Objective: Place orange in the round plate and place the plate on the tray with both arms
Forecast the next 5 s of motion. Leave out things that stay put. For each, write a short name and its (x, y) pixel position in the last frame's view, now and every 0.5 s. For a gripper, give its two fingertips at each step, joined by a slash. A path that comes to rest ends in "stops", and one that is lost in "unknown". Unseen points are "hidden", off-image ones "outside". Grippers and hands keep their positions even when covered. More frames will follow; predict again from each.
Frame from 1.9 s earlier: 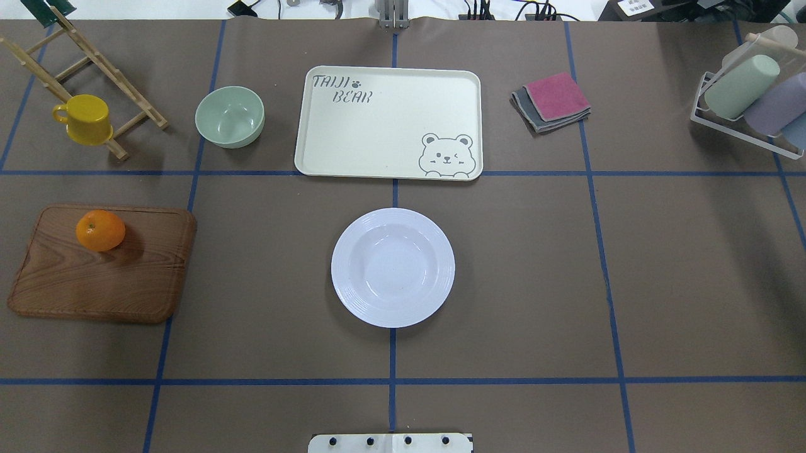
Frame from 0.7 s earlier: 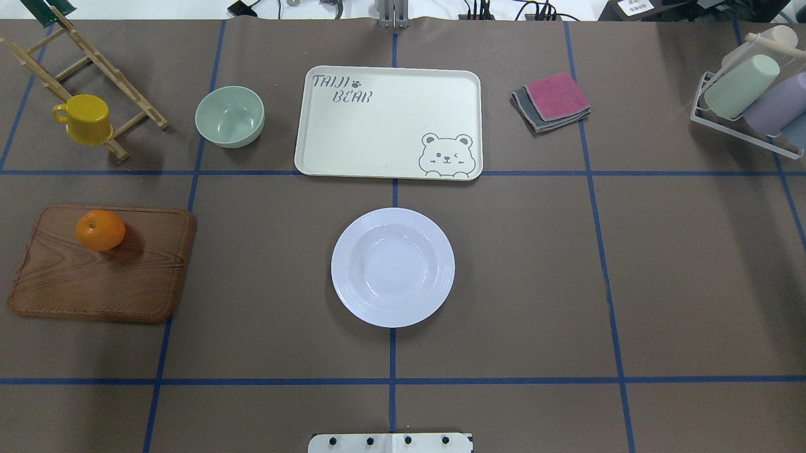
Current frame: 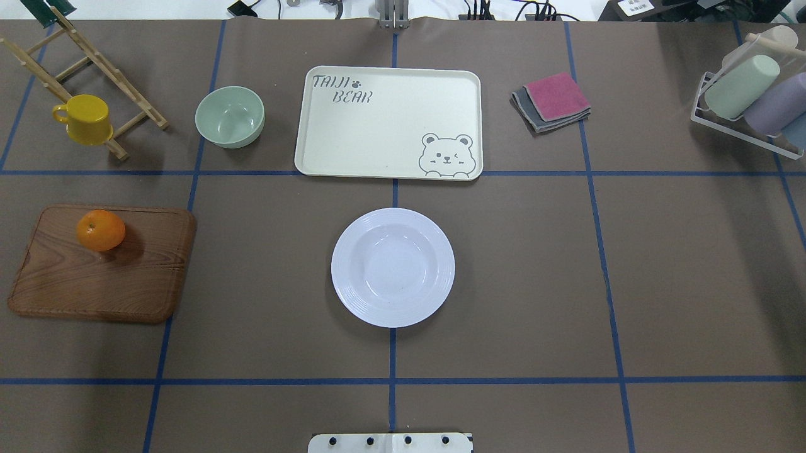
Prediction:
orange: (101, 230) (101, 230) (101, 230) (101, 230) (101, 230) (101, 230) (101, 230) (101, 230) (101, 230) (109, 228) (127, 223)
robot's left gripper: outside outside outside outside/(0, 181) (42, 185)/(82, 207) (65, 209)/(104, 232) (71, 217)/(109, 240) (85, 213)/(122, 235) (84, 215)/(121, 236) (84, 219)/(117, 238) (108, 217)/(138, 234)
robot's right gripper: outside outside outside outside (804, 172)/outside (793, 178)/outside (792, 180)/outside (789, 182)/outside (786, 182)/outside (779, 184)/outside (761, 170)/(798, 154)

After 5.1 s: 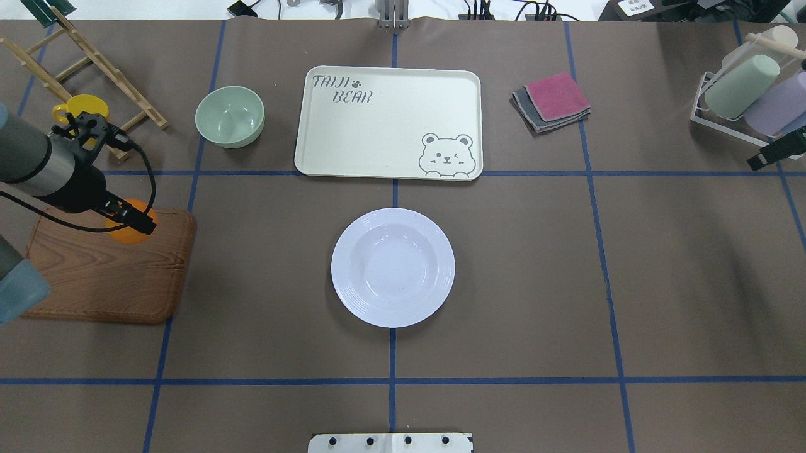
orange: (131, 221) (250, 220) (350, 235) (384, 248) (391, 258) stops
robot's left gripper: (122, 211)/(153, 227) (241, 214)/(280, 225) (336, 224)/(376, 233) (372, 245)/(409, 254) (375, 249)/(411, 258) (374, 251)/(411, 261) (371, 250)/(414, 261) (365, 248)/(411, 260) (290, 223)/(337, 240) (210, 181)/(258, 199) (169, 158)/(216, 178)
robot's right gripper: (752, 166)/(790, 151) (723, 159)/(758, 142) (709, 163)/(742, 144) (700, 167)/(732, 147) (696, 170)/(727, 150) (696, 170)/(727, 150) (696, 170)/(727, 151) (686, 166)/(720, 149) (624, 169)/(663, 158) (503, 204)/(548, 200) (446, 227)/(485, 237)

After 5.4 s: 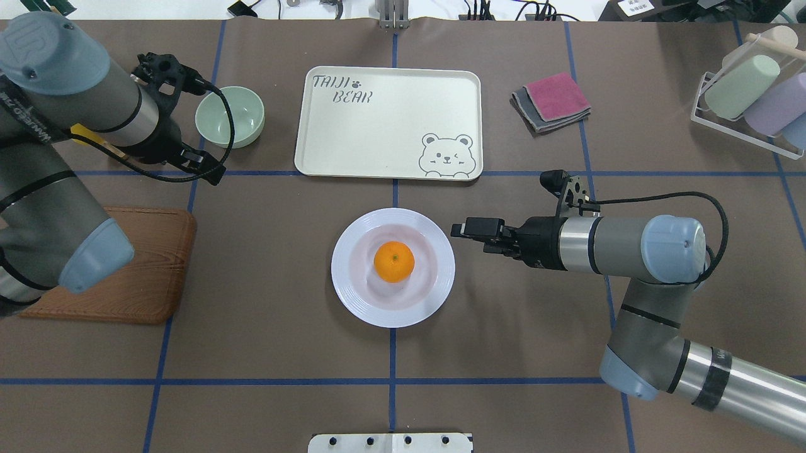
orange: (394, 262) (394, 262) (394, 262) (393, 261) (392, 260) (391, 260) (389, 259) (390, 260) (389, 260) (387, 253) (388, 240)
white round plate: (393, 267) (393, 267) (393, 267) (392, 267) (391, 267) (390, 266) (389, 266) (389, 267) (388, 267) (387, 260) (389, 247)
robot's right gripper: (451, 231)/(482, 246) (449, 245)/(474, 260) (437, 265)/(462, 278) (432, 271)/(457, 285) (428, 264)/(446, 280) (429, 264)/(447, 281) (428, 264)/(441, 279) (429, 271)/(441, 283) (429, 277)/(437, 284) (430, 277)/(431, 278) (433, 264)/(434, 265)

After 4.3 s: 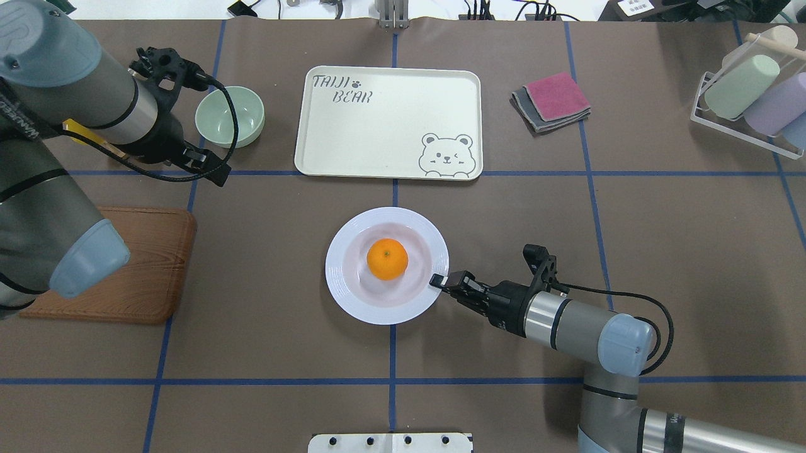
orange: (387, 259) (388, 246) (390, 230) (394, 184) (393, 131) (395, 100) (394, 104) (393, 111) stops
white round plate: (387, 266) (389, 253) (391, 238) (394, 191) (393, 137) (396, 107) (394, 114) (393, 123) stops
robot's left gripper: (174, 160)/(222, 180) (174, 160)/(222, 180) (174, 160)/(222, 180) (175, 160)/(223, 180) (167, 163)/(217, 183) (166, 164)/(216, 184) (167, 163)/(218, 184) (170, 161)/(220, 182) (167, 158)/(217, 179) (149, 138)/(196, 166) (92, 114)/(136, 148)
robot's right gripper: (431, 280)/(432, 281) (431, 269)/(432, 270) (436, 255)/(436, 256) (440, 215)/(440, 217) (425, 152)/(426, 154) (416, 129)/(417, 131) (410, 138)/(411, 143) (411, 144)/(420, 179) (424, 183)/(450, 208) (496, 189)/(533, 187) (605, 163)/(642, 142)

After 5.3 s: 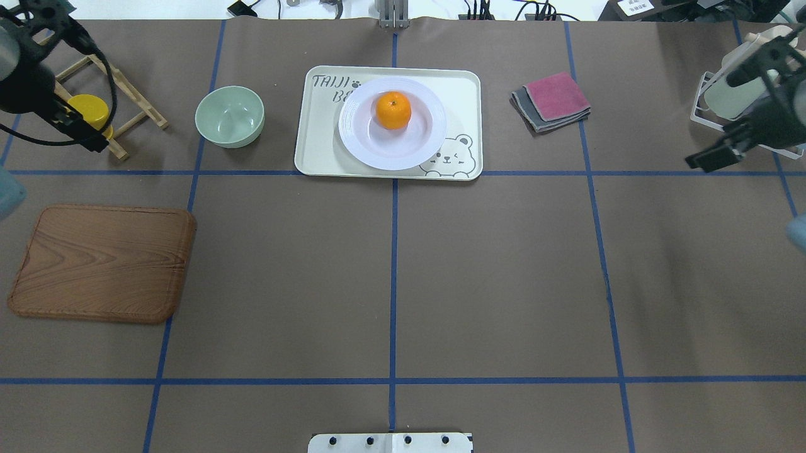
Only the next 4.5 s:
robot's left gripper: (60, 111)/(103, 146) outside/(25, 140) outside outside outside outside outside stops
robot's right gripper: (683, 163)/(718, 134) (781, 176)/outside (795, 175)/outside outside outside stops

